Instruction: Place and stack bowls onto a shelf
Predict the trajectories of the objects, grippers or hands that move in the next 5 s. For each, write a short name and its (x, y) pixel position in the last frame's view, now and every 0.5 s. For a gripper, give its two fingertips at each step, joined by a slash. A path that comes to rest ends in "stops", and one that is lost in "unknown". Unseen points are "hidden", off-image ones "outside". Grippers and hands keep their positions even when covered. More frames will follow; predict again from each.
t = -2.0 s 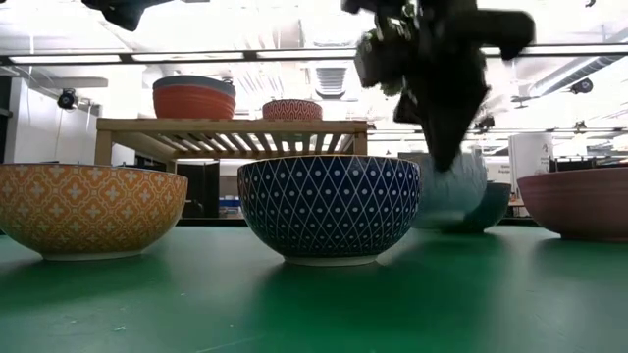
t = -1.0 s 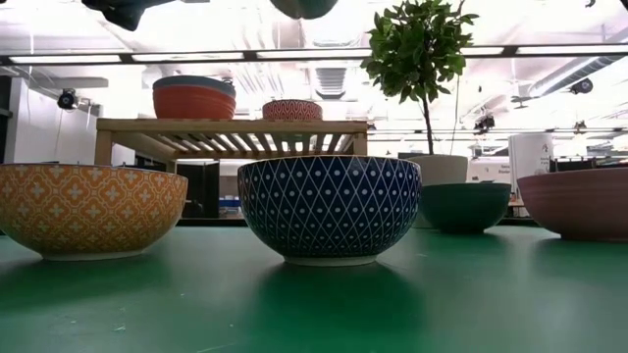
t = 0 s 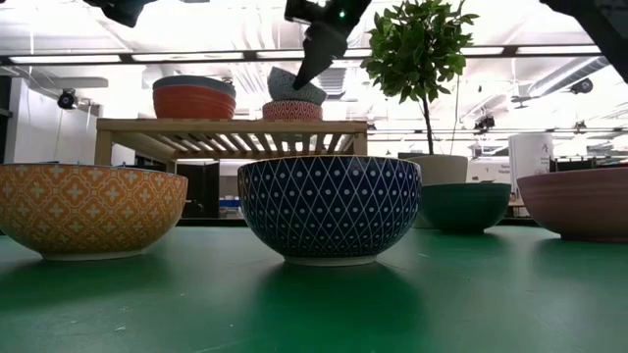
light blue patterned bowl: (295, 89) (294, 95) (293, 100) stops
robot's right gripper: (293, 82)/(293, 82) (290, 90)/(290, 89) (286, 60)/(287, 60) (258, 83)/(258, 83) (264, 56)/(264, 56) (260, 85)/(260, 85) (271, 24)/(271, 24) (344, 6)/(344, 6) (417, 83)/(417, 83) (425, 123)/(425, 123) (432, 140)/(432, 141)

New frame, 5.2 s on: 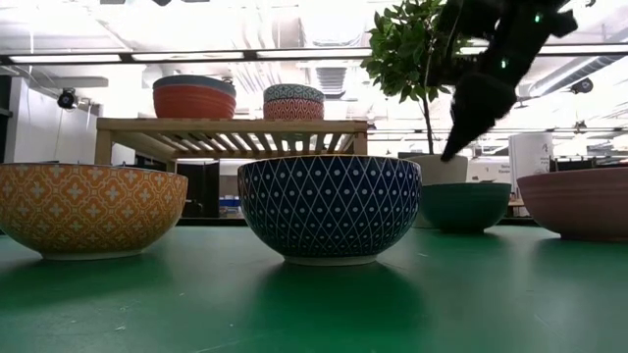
dark green bowl: (464, 208) (464, 208) (453, 169) (425, 80) (388, 55) (374, 49) (371, 50) (368, 59) (336, 61) (280, 32) (223, 9)
robot's left gripper: outside outside outside outside outside (310, 1)/outside (315, 7)/outside (315, 9)/(311, 3) (309, 4)/(309, 4) outside outside
robot's right gripper: (431, 160)/(432, 160) (438, 205)/(438, 201) (434, 160)/(434, 160) (446, 23)/(446, 23) outside outside outside outside outside/(369, 3) outside outside

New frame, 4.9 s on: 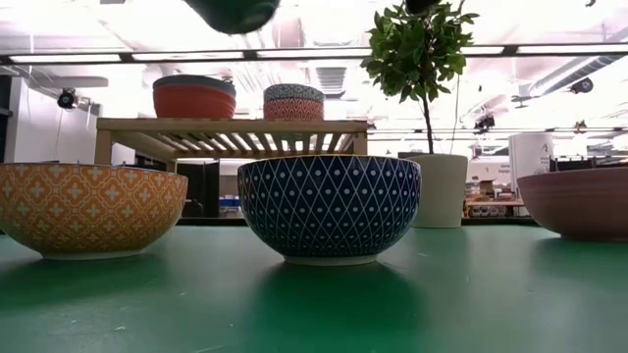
dark green bowl: (231, 3) (193, 35) (193, 57) (197, 67) (196, 74) (195, 76) (195, 84) (195, 86) stops
robot's left gripper: outside (190, 7)/(190, 7) (208, 33)/(208, 33) (213, 48)/(213, 48) (212, 52)/(213, 51) (211, 33)/(213, 33) (212, 61)/(212, 61) (189, 56)/(189, 56) (176, 63)/(176, 63) (183, 68)/(183, 68) outside
robot's right gripper: outside outside outside outside outside outside outside/(384, 6) outside/(385, 6) outside/(382, 1) outside/(382, 2) (404, 22)/(395, 50)

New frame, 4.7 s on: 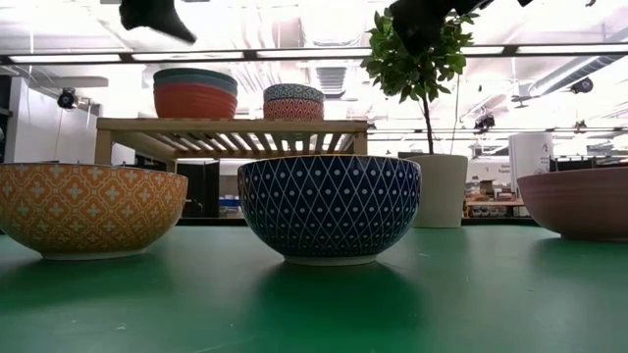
pink bowl: (596, 204) (596, 204) (596, 204) (596, 204) (570, 200) (490, 139) (431, 94) (401, 81) (402, 83) (360, 62) (319, 42)
robot's left gripper: (193, 43)/(193, 43) outside outside outside outside outside outside (344, 13)/outside (352, 45)/(348, 40) (346, 31)/(346, 30) (324, 12)/(324, 12)
robot's right gripper: outside/(382, 5) (440, 79)/(440, 102) (545, 147)/(554, 156) (527, 175)/(536, 183) (521, 195)/(524, 198) (487, 107)/(487, 107) (434, 11)/(433, 12) (428, 24)/(428, 25) (427, 26)/(426, 26) (421, 24)/(415, 29) outside/(401, 0)

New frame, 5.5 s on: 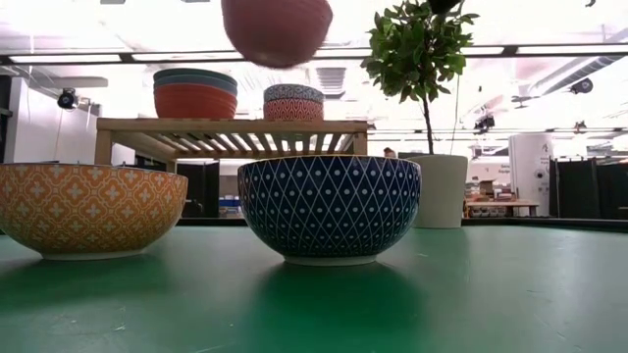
pink bowl: (277, 21) (221, 7) (205, 29) (199, 61) (196, 69) stops
robot's left gripper: outside outside (193, 20)/(193, 20) (201, 52)/(201, 52) (204, 51)/(204, 51) (222, 2)/outside outside outside outside outside outside
robot's right gripper: outside outside outside outside outside (390, 9)/(376, 36) (379, 59)/(372, 82) (355, 81)/(345, 100) (315, 143)/(313, 159) (306, 178)/(309, 186) (308, 194)/(312, 200)

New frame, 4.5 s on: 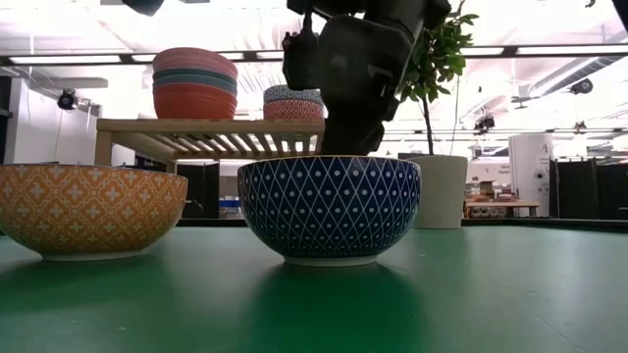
navy patterned bowl: (330, 208) (330, 208) (315, 130) (292, 9) (286, 14) (286, 48) (290, 82) stops
robot's right gripper: (306, 178)/(309, 186) (308, 194)/(312, 200) (316, 163)/(316, 163) (292, 15)/(292, 15) (293, 22)/(293, 22) (304, 68)/(304, 69) (306, 87)/(306, 87) (307, 88)/(307, 88) (308, 87)/(312, 90) (310, 49)/(315, 53) outside/(300, 0)

